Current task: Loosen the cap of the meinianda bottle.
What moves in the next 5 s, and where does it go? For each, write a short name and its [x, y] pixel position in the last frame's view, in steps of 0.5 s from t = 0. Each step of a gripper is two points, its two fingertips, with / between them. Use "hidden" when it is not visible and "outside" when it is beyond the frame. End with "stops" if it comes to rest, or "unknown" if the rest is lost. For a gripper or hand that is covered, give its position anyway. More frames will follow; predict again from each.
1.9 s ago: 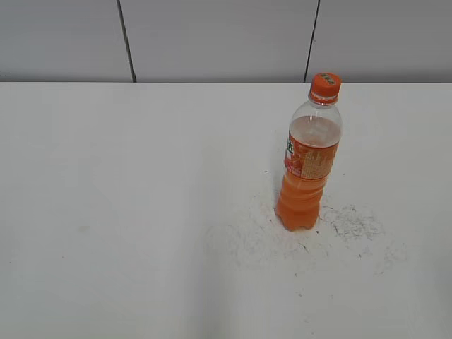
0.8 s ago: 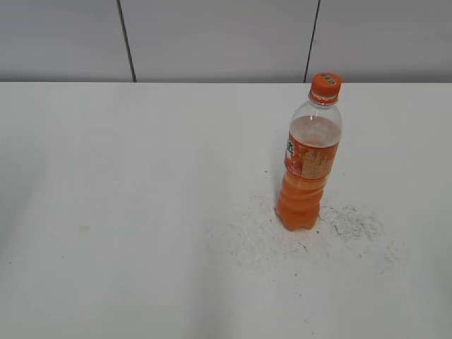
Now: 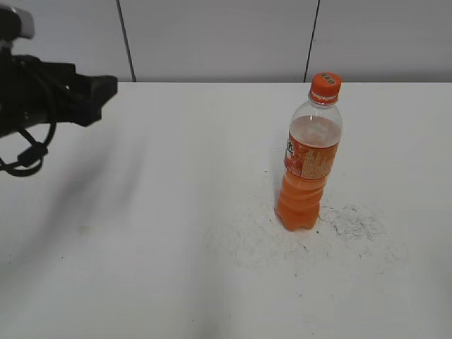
robot's left gripper: [86, 73]/[121, 86] [191, 132]/[209, 152] [222, 165]/[230, 189] [249, 170]/[257, 201] [284, 177]/[291, 211] [304, 185]/[311, 219] [318, 186]/[328, 220] [320, 186]/[330, 214] stops

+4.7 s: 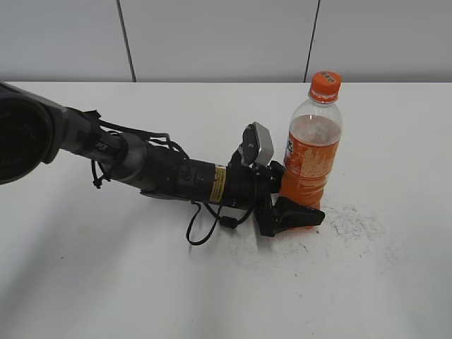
orange bottle cap: [326, 83] [326, 83] [326, 83] [326, 84] [326, 84] [326, 84] [326, 85] [327, 85] [328, 85] [331, 87] [334, 90]
robot's right gripper: outside outside [402, 70]/[433, 77] [337, 43]/[375, 41] [312, 48]/[348, 47] [302, 69]/[336, 67] [324, 88]/[361, 86] [310, 100]/[345, 98] [307, 89]/[334, 88] [314, 98]/[332, 93] [320, 104]/[329, 91]

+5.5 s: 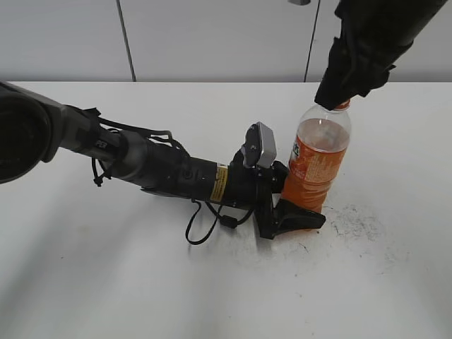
orange bottle cap: [337, 92] [335, 92] [331, 89] [335, 89] [335, 90] [358, 79] [414, 82] [433, 194] [405, 223] [395, 231] [389, 229]
robot's left gripper: [323, 192]/[330, 222] [323, 193]/[329, 222] [323, 193]/[330, 222] [323, 193]/[330, 222] [323, 193]/[330, 222] [323, 193]/[330, 222] [323, 193]/[329, 222] [323, 193]/[329, 222] [323, 193]/[329, 222] [322, 193]/[329, 222] [318, 197]/[325, 231]
robot's right gripper: [325, 106]/[330, 90] [326, 106]/[330, 91] [319, 104]/[336, 89] [312, 94]/[334, 85] [314, 94]/[330, 87] [329, 85]/[341, 74] [421, 58]/[439, 50] [425, 200]/[445, 198] [384, 216]/[402, 216] [378, 233]/[396, 234] [375, 220]/[406, 221]

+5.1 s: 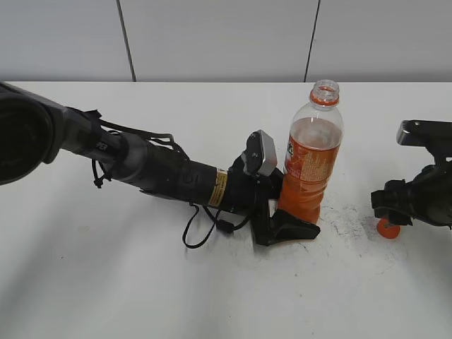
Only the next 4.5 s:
robot's left gripper: [318, 198]/[325, 232] [303, 199]/[306, 233] [279, 190]/[284, 221] [218, 154]/[230, 184] [99, 105]/[137, 120] [27, 131]/[74, 144] outside outside stops
robot's right gripper: [376, 216]/[407, 217] [380, 203]/[411, 204] [384, 191]/[416, 193] [402, 181]/[436, 183] [434, 198]/outside outside outside stops

